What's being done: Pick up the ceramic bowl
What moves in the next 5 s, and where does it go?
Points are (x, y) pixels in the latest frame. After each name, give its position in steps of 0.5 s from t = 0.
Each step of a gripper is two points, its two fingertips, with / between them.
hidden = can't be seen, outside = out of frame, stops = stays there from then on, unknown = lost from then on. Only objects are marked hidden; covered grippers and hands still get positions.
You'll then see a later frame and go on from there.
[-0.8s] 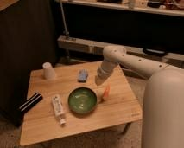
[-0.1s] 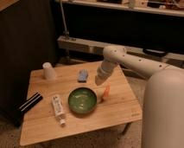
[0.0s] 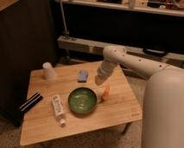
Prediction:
robot's right gripper: (97, 84)/(98, 83) (97, 84)/(98, 83) (97, 84)/(98, 83) (95, 83)/(96, 82) (91, 86)/(100, 82) (90, 87)/(102, 82) (89, 92)/(101, 87) (91, 95)/(101, 91) (90, 97)/(100, 92) (90, 98)/(99, 94) (88, 99)/(97, 95)

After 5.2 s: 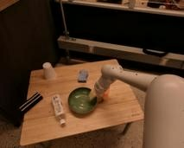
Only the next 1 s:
robot's right gripper: (88, 99)/(97, 95) (89, 99)/(96, 96) (89, 96)/(91, 96)

